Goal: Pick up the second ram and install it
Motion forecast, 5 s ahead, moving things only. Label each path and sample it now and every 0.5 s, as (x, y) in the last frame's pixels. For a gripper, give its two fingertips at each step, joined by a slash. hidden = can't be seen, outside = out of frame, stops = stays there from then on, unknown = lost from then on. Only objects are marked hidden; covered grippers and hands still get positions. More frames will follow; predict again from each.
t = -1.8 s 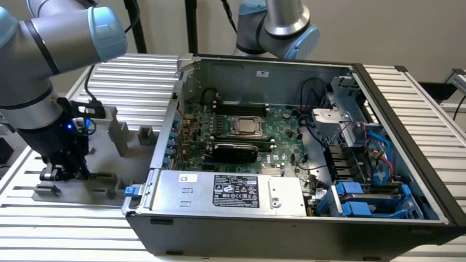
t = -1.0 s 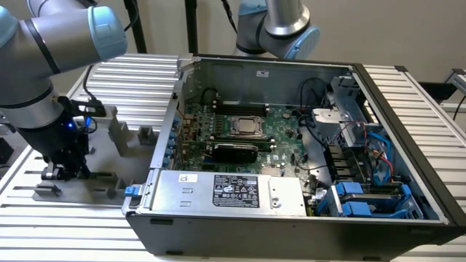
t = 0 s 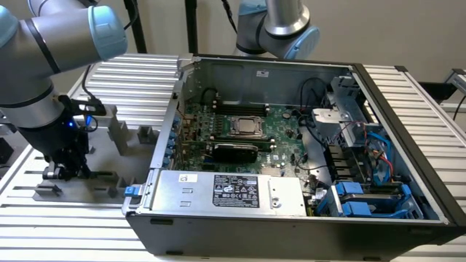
green RAM stick: (76, 175) (76, 175) (76, 175) (75, 174) (75, 174) (74, 173) (72, 172) (70, 170) (67, 167) (63, 162) (57, 156)
gripper: (84, 176)/(83, 177) (84, 176)/(83, 177) (83, 175)/(83, 176) (83, 175)/(82, 176) (83, 175)/(82, 176) (83, 174)/(82, 175) (82, 173)/(81, 174) (81, 171)/(80, 172) (79, 168)/(78, 170) (76, 163)/(75, 164) (72, 156)/(71, 157)

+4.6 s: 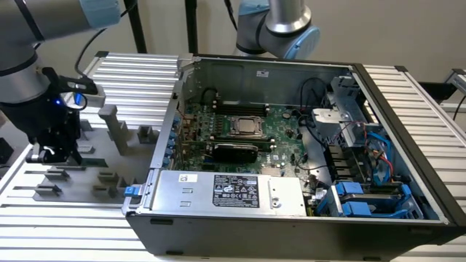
green RAM stick: (62, 162) (56, 155) (50, 148) (44, 142) (48, 133) (55, 124) (62, 115) (68, 106) (82, 102) (95, 99) (110, 98)
gripper: (75, 162)/(74, 163) (71, 154)/(70, 156) (67, 147)/(66, 149) (63, 140)/(62, 142) (59, 132)/(58, 133) (62, 122)/(61, 124) (70, 113)/(68, 114) (79, 104)/(78, 105) (92, 99)/(91, 101) (106, 98)/(105, 99) (122, 98)/(121, 99)

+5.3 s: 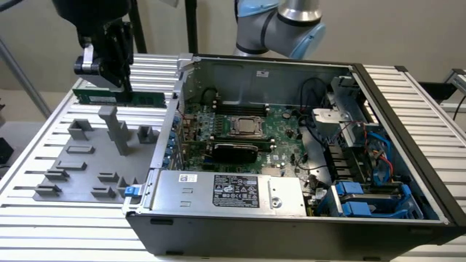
green RAM stick: (119, 98) (135, 98) (150, 98) (166, 98) (181, 98) (196, 97) (208, 96) (221, 95) (233, 94) (237, 92) (242, 91)
gripper: (131, 98)/(130, 99) (146, 98)/(145, 99) (161, 98)/(161, 99) (176, 98)/(176, 99) (191, 98)/(191, 100) (206, 98)/(206, 99) (221, 97)/(221, 99) (232, 96)/(232, 98) (239, 95)/(240, 96) (245, 93)/(245, 95) (250, 92)/(250, 94)

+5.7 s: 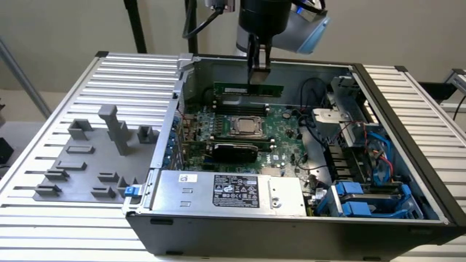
green RAM stick: (249, 90) (249, 90) (249, 90) (249, 90) (249, 91) (249, 92) (248, 92) (248, 95) (247, 98) (246, 102) (246, 105)
gripper: (253, 91)/(253, 92) (253, 92)/(253, 93) (252, 92)/(253, 93) (252, 92)/(253, 93) (252, 92)/(253, 93) (252, 92)/(253, 93) (252, 94)/(252, 96) (251, 98)/(251, 99) (251, 101)/(251, 102) (249, 104)/(250, 105) (248, 108)/(249, 109)

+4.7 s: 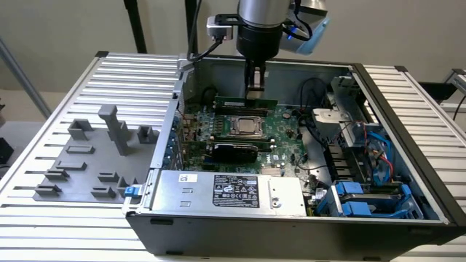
green RAM stick: (246, 103) (246, 106) (245, 110) (244, 113) (244, 116) (244, 119) (243, 122) (243, 126) (242, 128) stops
gripper: (249, 106)/(249, 107) (248, 109)/(248, 110) (248, 112)/(248, 113) (247, 115)/(247, 116) (247, 119)/(247, 120) (246, 122)/(246, 123) (246, 125)/(246, 126) (245, 128)/(246, 130) (245, 131)/(245, 132) stops

